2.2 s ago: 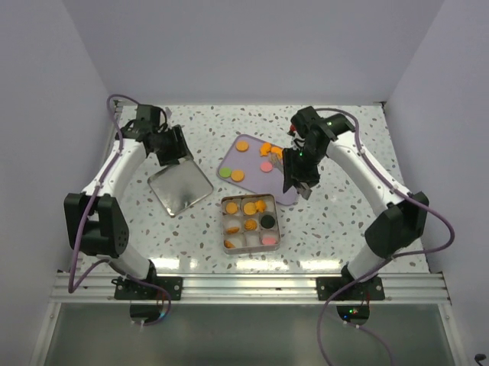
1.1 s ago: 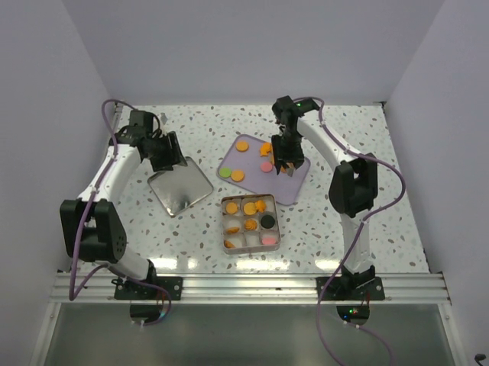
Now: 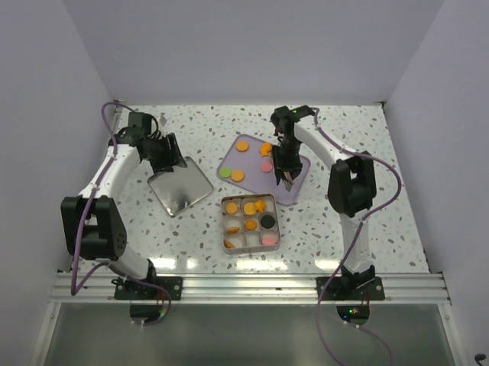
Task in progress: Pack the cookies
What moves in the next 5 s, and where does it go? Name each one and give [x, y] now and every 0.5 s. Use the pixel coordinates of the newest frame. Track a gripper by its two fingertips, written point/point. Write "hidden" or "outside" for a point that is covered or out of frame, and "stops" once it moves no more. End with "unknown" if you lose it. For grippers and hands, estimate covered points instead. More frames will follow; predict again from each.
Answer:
metal tongs: [281, 168] [280, 164] [281, 185] [281, 233] [281, 243] [298, 221] [315, 198] [324, 187] stops
orange fish-shaped cookie: [275, 159] [273, 156] [265, 169] [257, 217] [252, 239] [253, 240] stops
robot's left gripper: [174, 170]/[186, 165] [173, 170]/[186, 165] [173, 166]/[185, 162] [173, 159]/[185, 154] [173, 167]/[186, 162] [171, 165]/[183, 159] [173, 165]/[186, 158] [173, 165]/[185, 158] [198, 167]/[210, 164] [193, 169]/[205, 167] [200, 174]/[203, 173]
robot's right gripper: [279, 184]/[288, 184] [277, 178]/[286, 179] [271, 196]/[279, 195] [282, 253]/[290, 251] [280, 264]/[291, 259] [276, 245]/[288, 240] [314, 193]/[334, 200] [313, 197]/[333, 204] [320, 185]/[342, 192] [321, 197]/[344, 204] [323, 202]/[346, 209]

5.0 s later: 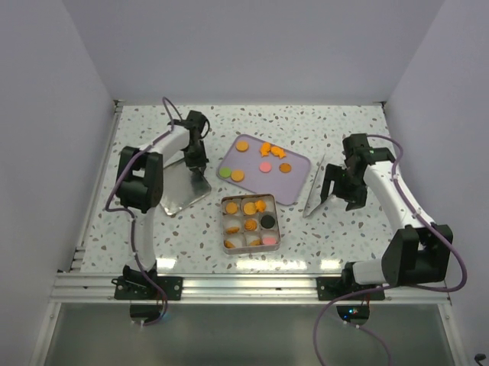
tin lid with rabbit picture: [180, 186] [190, 160] [223, 84] [225, 71] [226, 70] [245, 91] [276, 149] [282, 210] [270, 219] stops
robot's left gripper: [201, 174]/[203, 173] [208, 153]/[208, 153] [217, 77]/[217, 77] [211, 67]/[211, 67] [207, 65]/[207, 65] [222, 110]/[207, 100] [205, 161]/[217, 149] [192, 207]/[210, 197] [198, 226]/[215, 214] [200, 224]/[216, 212] [203, 228]/[219, 214]
robot's right gripper: [323, 202]/[346, 209] [312, 177]/[334, 185] [285, 101]/[284, 119] [254, 92]/[248, 111] [250, 83]/[246, 88] [265, 90]/[263, 92] [295, 169]/[295, 171] [305, 205]/[304, 207] [282, 219]/[282, 221] [293, 219]/[293, 221] [281, 216]/[282, 219]

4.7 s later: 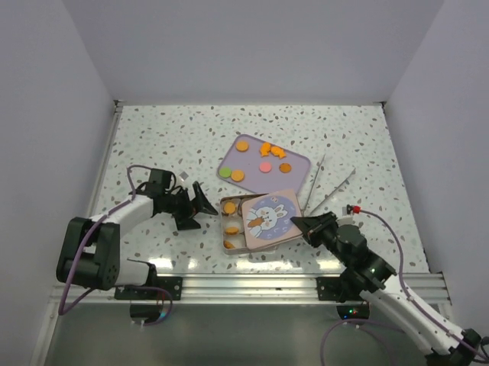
tin lid with rabbit picture: [273, 220] [265, 220] [262, 220] [255, 220] [245, 223] [241, 222] [239, 220] [238, 217] [234, 214] stops
square cookie tin: [250, 223] [250, 222] [250, 222] [249, 222] [244, 223] [241, 222] [239, 221] [238, 218] [234, 215] stops
robot's left gripper: [201, 225]/[217, 213] [205, 229]/[220, 215] [210, 228]/[225, 215] [210, 228]/[225, 214] [211, 228]/[226, 214] [211, 226]/[227, 213] [211, 224]/[227, 211] [210, 219]/[227, 208] [208, 215]/[226, 205] stops
robot's right gripper: [291, 220]/[292, 222] [281, 212]/[284, 223] [282, 224]/[287, 236] [274, 221]/[282, 232] [260, 226]/[271, 236] [251, 222]/[267, 235] [247, 219]/[266, 232] [242, 218]/[264, 231] [238, 214]/[261, 226] stops

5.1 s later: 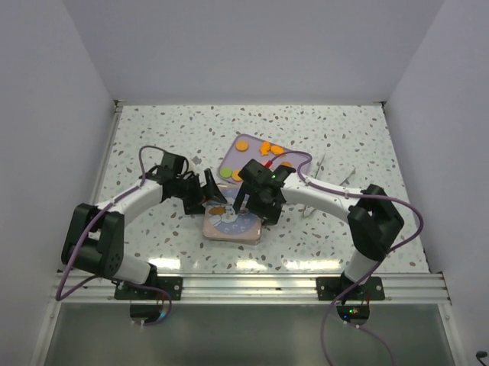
robot's left gripper: [208, 211]/[226, 201] [210, 198]/[229, 188] [210, 193]/[230, 183] [206, 185]/[225, 175] [209, 178]/[210, 178] [215, 189]/[215, 189] [214, 181]/[214, 181] [208, 167]/[208, 167] [199, 161]/[199, 161] [182, 185]/[203, 177] [163, 181]/[187, 173]
robot's right gripper: [237, 213]/[262, 223] [240, 210]/[264, 221] [242, 203]/[265, 216] [245, 194]/[266, 208] [241, 193]/[263, 206] [240, 192]/[261, 205] [240, 192]/[261, 205] [246, 189]/[268, 201] [256, 162]/[281, 172] [300, 174]/[324, 182] [324, 186]/[345, 195]

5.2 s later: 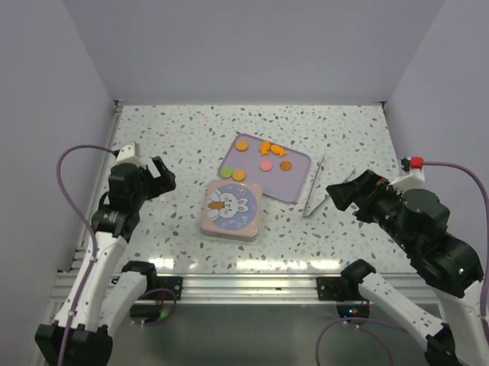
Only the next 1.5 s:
robot's left gripper: [147, 182]/[173, 174] [136, 200]/[162, 195] [139, 184]/[164, 181] [143, 179]/[168, 177]
robot's right gripper: [328, 185]/[352, 194] [327, 190]/[355, 193] [314, 184]/[343, 187] [317, 183]/[346, 186]

